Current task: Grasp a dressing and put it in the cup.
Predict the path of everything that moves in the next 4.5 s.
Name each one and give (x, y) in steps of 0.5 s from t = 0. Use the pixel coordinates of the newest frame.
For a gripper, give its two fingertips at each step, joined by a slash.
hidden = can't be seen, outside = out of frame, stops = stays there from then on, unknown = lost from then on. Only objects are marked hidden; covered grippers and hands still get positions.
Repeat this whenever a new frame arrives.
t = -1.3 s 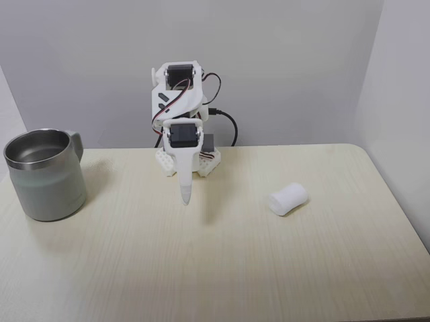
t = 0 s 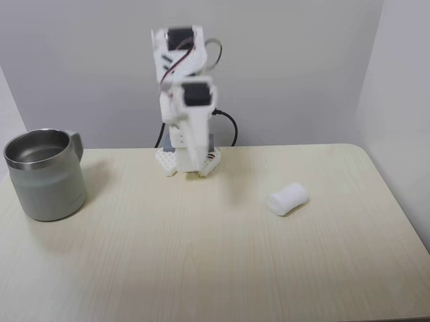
white gauze roll: (288, 199) (288, 199) (288, 199) (295, 202) (292, 201) (263, 177) (215, 126) (101, 109) (40, 117) hidden
white robot gripper: (201, 169)/(199, 167) (271, 151)/(245, 148) (298, 186)/(264, 171) (310, 200)/(278, 189) (306, 201)/(281, 194) (275, 179)/(258, 173) (226, 133)/(217, 128) (101, 119)/(107, 112) (30, 126)/(47, 118) (9, 132)/(37, 126)

